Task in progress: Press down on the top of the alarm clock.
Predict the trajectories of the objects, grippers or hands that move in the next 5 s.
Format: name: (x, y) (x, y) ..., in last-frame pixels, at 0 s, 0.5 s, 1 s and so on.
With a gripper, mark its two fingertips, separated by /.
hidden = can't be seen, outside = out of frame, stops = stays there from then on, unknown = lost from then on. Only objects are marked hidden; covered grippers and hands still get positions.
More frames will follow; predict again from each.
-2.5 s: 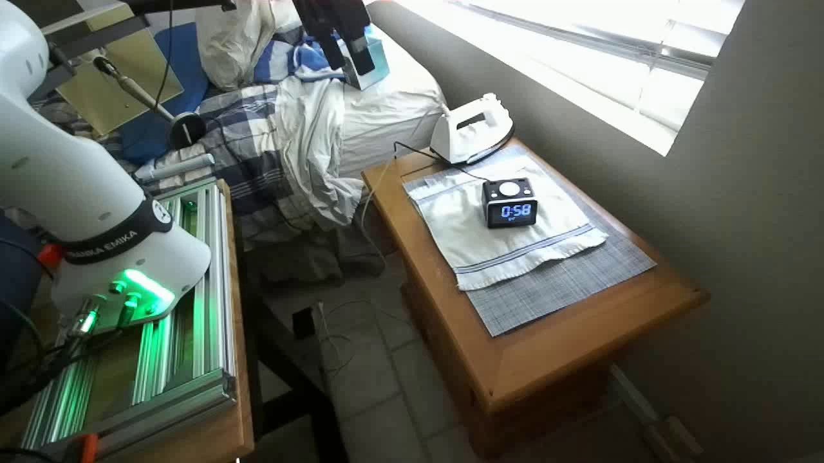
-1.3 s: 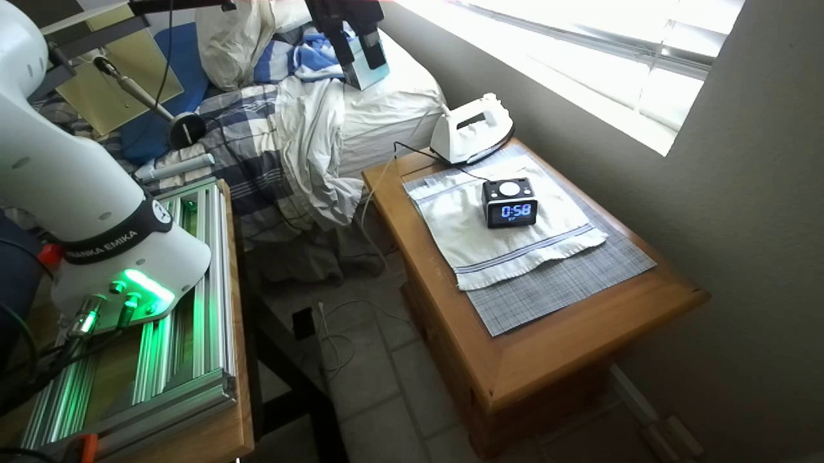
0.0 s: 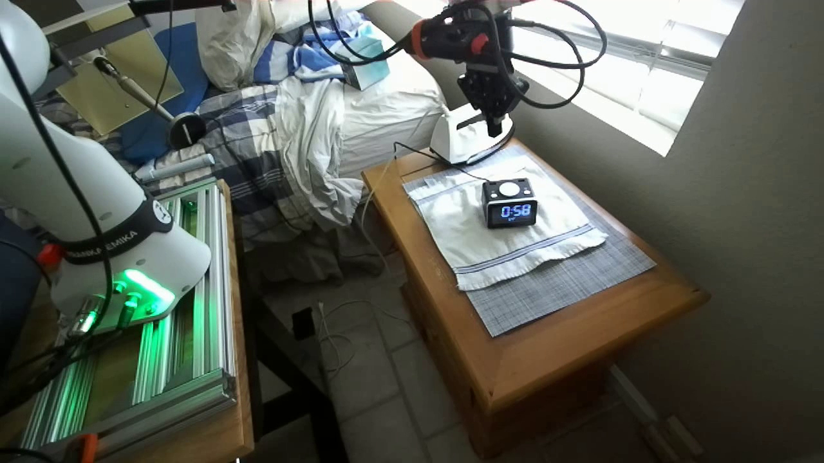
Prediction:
gripper: (496, 134)/(495, 134) (502, 137)/(501, 137) (502, 137)/(501, 137) (500, 138)/(499, 137) (497, 146)/(496, 146) (507, 162)/(506, 162) (508, 181)/(508, 181) (511, 189)/(511, 188) stops

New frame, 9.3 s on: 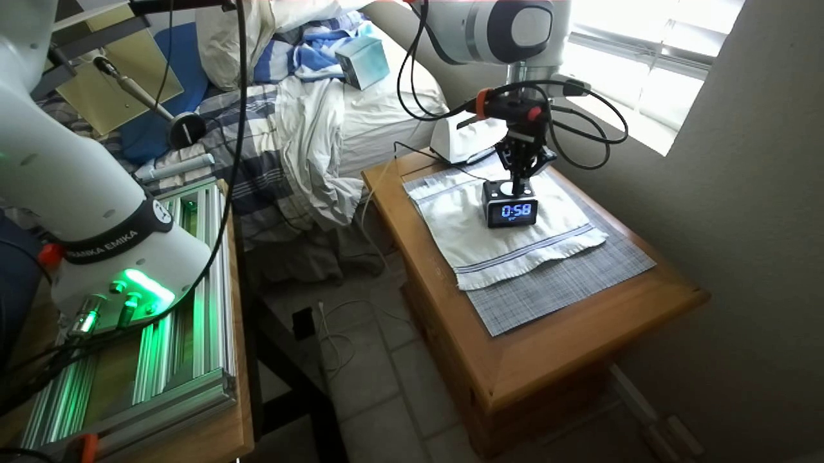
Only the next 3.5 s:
gripper: (518, 194)/(517, 194) (518, 191)/(518, 190) (522, 191)/(522, 191) (538, 176)/(538, 176) (531, 158)/(513, 152) (513, 147)/(472, 127) (504, 141)/(461, 119) (503, 142)/(460, 119)

